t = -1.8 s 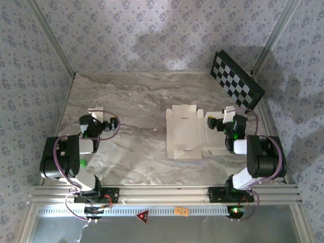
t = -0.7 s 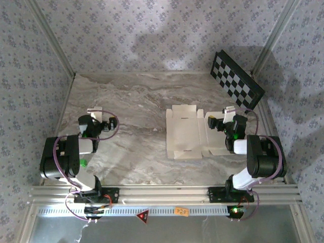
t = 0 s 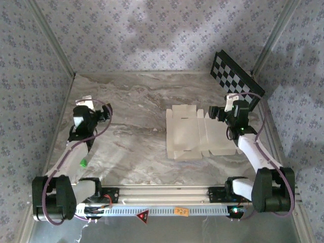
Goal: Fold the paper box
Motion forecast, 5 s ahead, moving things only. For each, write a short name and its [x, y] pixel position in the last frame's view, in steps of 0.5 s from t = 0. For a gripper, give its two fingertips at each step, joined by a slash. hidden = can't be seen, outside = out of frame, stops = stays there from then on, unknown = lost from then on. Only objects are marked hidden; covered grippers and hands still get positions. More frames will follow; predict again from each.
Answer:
cardboard box blank: [200, 133] [200, 133] [200, 133] [200, 133] [199, 134] [194, 137] [183, 142] [168, 144] [161, 144] [161, 141] [161, 138]
robot's left gripper: [89, 109]/[106, 105] [139, 119]/[151, 118] [192, 143]/[196, 144] [194, 158]/[197, 159] [188, 165]/[189, 166] [172, 158]/[173, 158] [146, 138]/[147, 137] [132, 129]/[133, 128] [132, 129]/[133, 128] [127, 127]/[128, 127] [124, 119]/[126, 118]
robot's right gripper: [212, 107]/[229, 107] [206, 127]/[218, 130] [198, 119]/[204, 121] [186, 112]/[189, 113] [186, 112]/[189, 113] [191, 113]/[194, 114] [189, 126]/[192, 127] [178, 131]/[182, 132] [192, 130]/[194, 131] [189, 124]/[189, 124] [189, 120]/[191, 120]

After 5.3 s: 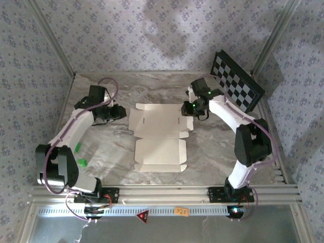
robot's left gripper: [122, 116]/[125, 115] [132, 132]/[139, 130] [133, 135]/[141, 132] [132, 136]/[141, 132] [133, 135]/[141, 132] [138, 134]/[144, 132] [145, 135]/[152, 132] [146, 135]/[153, 132] [144, 133]/[151, 131] [135, 110]/[142, 107] [136, 107]/[144, 103]
robot's right gripper: [183, 114]/[187, 114] [162, 130]/[170, 130] [157, 135]/[166, 136] [157, 136]/[165, 136] [157, 136]/[165, 136] [158, 137]/[165, 137] [161, 137]/[164, 137] [163, 138]/[166, 137] [165, 138]/[168, 137] [162, 113]/[167, 113] [159, 107]/[163, 108]

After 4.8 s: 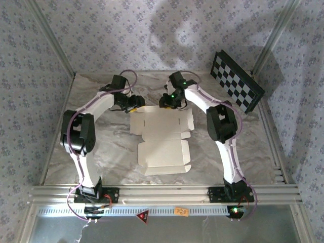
robot's left gripper: [136, 109]/[144, 106] [135, 104]/[143, 100] [134, 107]/[143, 103] [136, 109]/[143, 105] [142, 105]/[149, 102] [149, 106]/[155, 103] [150, 109]/[156, 106] [141, 102]/[148, 100] [127, 124]/[134, 122] [132, 126]/[137, 124] [136, 125]/[138, 124]
robot's right gripper: [161, 108]/[165, 108] [158, 109]/[162, 110] [158, 109]/[162, 110] [159, 109]/[162, 110] [159, 109]/[162, 110] [159, 109]/[162, 110] [159, 109]/[163, 110] [163, 110]/[167, 111] [168, 118]/[173, 119] [170, 121]/[174, 121] [169, 127]/[173, 128]

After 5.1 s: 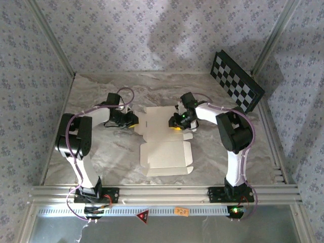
cardboard box blank: [165, 139] [166, 138] [166, 129] [165, 118] [162, 112] [168, 128] [172, 143] [170, 144] [167, 126] [164, 126] [170, 135]
robot's left gripper: [137, 124]/[139, 123] [145, 121]/[145, 120] [146, 113]/[147, 113] [143, 101]/[143, 101] [137, 103]/[137, 104] [135, 120]/[135, 121] [134, 126]/[134, 127] [133, 124]/[133, 125] [114, 104]/[125, 113] [120, 116]/[130, 118] [129, 135]/[132, 134]
robot's right gripper: [170, 127]/[174, 128] [169, 127]/[173, 128] [174, 118]/[178, 119] [188, 95]/[194, 93] [191, 92]/[198, 85] [188, 105]/[195, 90] [183, 124]/[183, 120] [182, 124]/[182, 123] [180, 110]/[180, 109] [187, 114]/[187, 114] [192, 123]/[193, 123]

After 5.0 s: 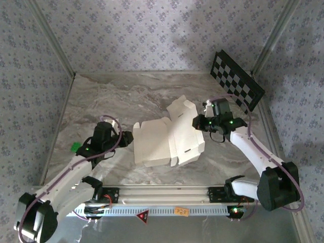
cardboard box blank: [170, 135] [169, 138] [166, 139] [163, 144] [162, 148] [163, 150] [170, 151] [172, 150] [172, 148] [172, 149] [171, 151]
robot's left gripper: [129, 135]/[132, 135] [141, 140]/[143, 140] [143, 144]/[144, 144] [145, 147]/[146, 147] [144, 148]/[145, 147] [138, 123]/[144, 124] [140, 114]/[149, 120] [148, 117]/[150, 119] [153, 119]/[153, 120] [156, 122]/[156, 122] [156, 127]/[156, 127]
robot's right gripper: [193, 123]/[193, 123] [187, 123]/[188, 123] [183, 123]/[184, 123] [174, 125]/[175, 125] [169, 128]/[170, 128] [176, 128]/[176, 127] [176, 125]/[176, 124] [176, 125]/[177, 124] [179, 122]/[179, 121] [180, 122]/[180, 121] [178, 125]/[178, 125]

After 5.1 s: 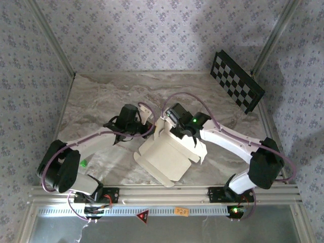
robot's left gripper: [156, 128]/[156, 128] [150, 133]/[153, 134] [150, 124]/[154, 126] [156, 120]/[157, 120] [156, 121]/[157, 122] [156, 123]/[157, 123] [157, 123]/[157, 123] [156, 123]/[158, 124] [153, 122]/[158, 125] [156, 117]/[162, 120] [159, 123]/[162, 124]
robot's right gripper: [178, 126]/[178, 125] [175, 129]/[176, 128] [175, 129]/[175, 128] [175, 129]/[175, 128] [175, 135]/[177, 130] [171, 134]/[177, 126] [174, 126]/[180, 122] [173, 131]/[179, 128] stops

